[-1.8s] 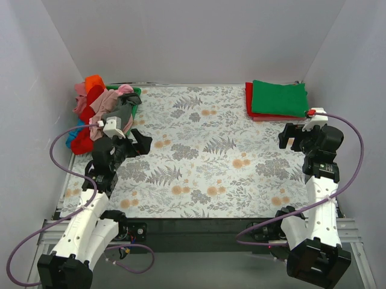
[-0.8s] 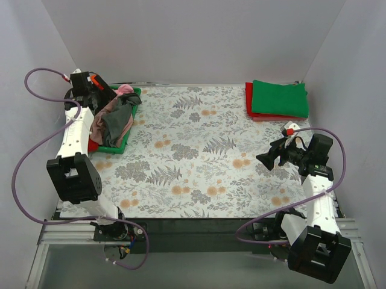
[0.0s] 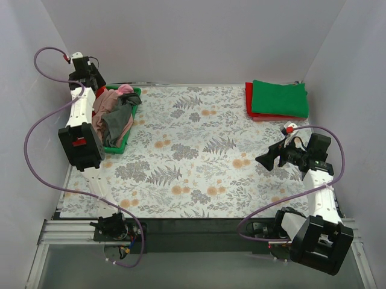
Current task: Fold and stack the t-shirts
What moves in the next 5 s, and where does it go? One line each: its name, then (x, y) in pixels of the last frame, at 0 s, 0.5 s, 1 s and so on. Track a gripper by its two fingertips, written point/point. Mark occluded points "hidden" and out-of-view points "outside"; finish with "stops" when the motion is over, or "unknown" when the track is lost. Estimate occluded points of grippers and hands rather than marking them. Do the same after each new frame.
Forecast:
salmon pink t-shirt: hidden hidden hidden hidden hidden (86, 95) (91, 98) (97, 102) (96, 102) (95, 101) (91, 86)
orange t-shirt: hidden (95, 84) (95, 82) (94, 78) (92, 71) (106, 96) (110, 102) stops
crumpled red t-shirt: (87, 122) (87, 122) (88, 120) (89, 116) (91, 111) (89, 129) (88, 134) stops
robot's left gripper: (88, 89)/(99, 83) (81, 88)/(93, 80) (90, 88)/(92, 88) (88, 78)/(90, 77) (87, 70)/(89, 68) (107, 109)/(110, 107) (101, 104)/(111, 97) (86, 100)/(97, 89) (87, 107)/(95, 98) (95, 110)/(97, 108) (73, 63)/(74, 61)

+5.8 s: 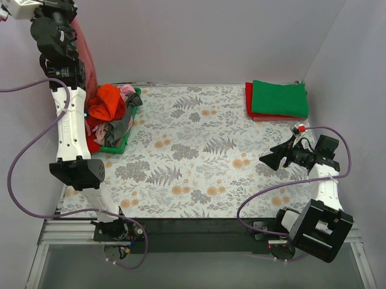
salmon pink t-shirt: (85, 62) (123, 66) (151, 81) (208, 98) (219, 159) (219, 175) stops
robot's left gripper: outside outside outside outside (201, 113)/(208, 114) (169, 169)/(185, 165) (151, 183)/(169, 176) (161, 189)/(178, 184) (162, 183)/(177, 181) (159, 181)/(175, 181) (155, 171)/(175, 169)
robot's right gripper: (260, 157)/(270, 149) (260, 157)/(270, 149) (261, 157)/(271, 149) (262, 157)/(273, 149) (264, 157)/(275, 149) (245, 172)/(250, 156) (241, 172)/(246, 157) (236, 156)/(242, 146) (229, 159)/(233, 150) (243, 188)/(246, 174) (240, 183)/(244, 172)

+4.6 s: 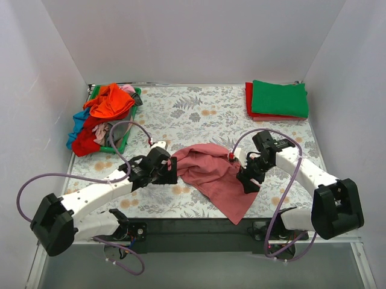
salmon pink t-shirt: (217, 176) (217, 176) (214, 158) (211, 143) (211, 142) (211, 142) (211, 142) (212, 148) (211, 151) (209, 135) (217, 129)
robot's left gripper: (158, 178)/(176, 178) (155, 171)/(174, 170) (158, 172)/(176, 171) (165, 174)/(182, 176) (184, 161)/(202, 165) (195, 150)/(209, 156) (200, 149)/(201, 149) (197, 143)/(199, 144) (196, 152)/(198, 152) (182, 148)/(183, 148) (165, 120)/(167, 120)
robot's right gripper: (245, 192)/(248, 179) (238, 181)/(241, 173) (235, 157)/(235, 157) (204, 101)/(211, 92) (239, 143)/(248, 133) (230, 147)/(236, 143) (220, 149)/(224, 146) (225, 145)/(225, 145) (216, 151)/(219, 148) (232, 133)/(232, 133) (273, 82)/(273, 82)

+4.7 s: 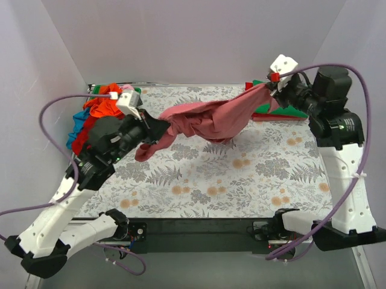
salmon pink t-shirt: (208, 120) (226, 137) (220, 164) (218, 163) (218, 163) (216, 162) (205, 156) (201, 152) stops
robot's left gripper: (168, 122)/(170, 122) (158, 134)/(160, 135) (154, 168)/(171, 160) (164, 157)/(180, 156) (180, 152)/(191, 159) (185, 145)/(186, 145) (157, 117)/(164, 116) (147, 113)/(162, 114) (156, 169)/(168, 165) (161, 159)/(174, 159) (160, 154)/(171, 162)
robot's right gripper: (267, 83)/(267, 83) (290, 86)/(290, 86) (252, 124)/(259, 119) (235, 178)/(236, 165) (240, 186)/(241, 172) (240, 185)/(241, 171) (240, 186)/(240, 172) (242, 192)/(241, 177) (243, 190)/(243, 176) (245, 190)/(246, 177) (245, 196)/(244, 184)

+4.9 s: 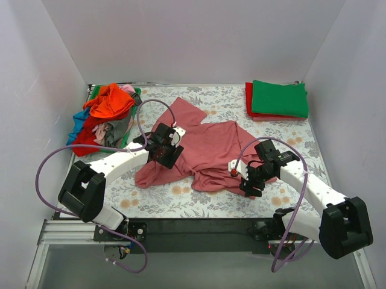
salmon pink t-shirt: (201, 152) (201, 152) (201, 152) (204, 153) (208, 156) (209, 161) (208, 170) stops
robot's left gripper: (161, 157)/(172, 164) (162, 154)/(170, 161) (167, 156)/(168, 157) (166, 151)/(168, 152) (170, 166)/(171, 167) (169, 185)/(169, 187) (162, 179)/(164, 198) (168, 135)/(183, 142) (154, 143)/(170, 148) stops
robot's right gripper: (245, 196)/(244, 183) (245, 200)/(244, 188) (246, 198)/(245, 187) (244, 190)/(244, 190) (269, 186)/(269, 186) (285, 192)/(285, 192) (278, 191)/(282, 176) (249, 164)/(253, 154) (245, 150)/(251, 142) (245, 152)/(250, 147) (248, 148)/(248, 147)

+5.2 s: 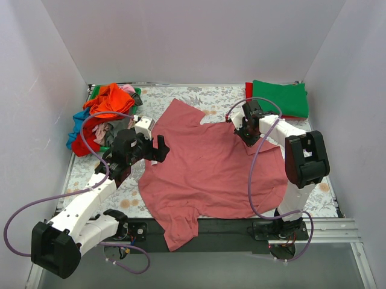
robot's left gripper: (152, 143)/(169, 148) (152, 144)/(169, 149) (152, 144)/(169, 149) (151, 144)/(169, 149) (156, 137)/(172, 140) (155, 139)/(171, 142) (154, 139)/(170, 142) (154, 135)/(170, 136) (159, 129)/(174, 129) (157, 137)/(171, 138) (156, 137)/(171, 138)
robot's right gripper: (248, 145)/(248, 145) (246, 146)/(248, 144) (247, 147)/(247, 147) (252, 139)/(252, 139) (253, 125)/(253, 125) (244, 152)/(248, 148) (247, 150)/(247, 150) (254, 133)/(254, 133) (251, 142)/(251, 142) (249, 148)/(252, 145) (251, 147)/(252, 146)

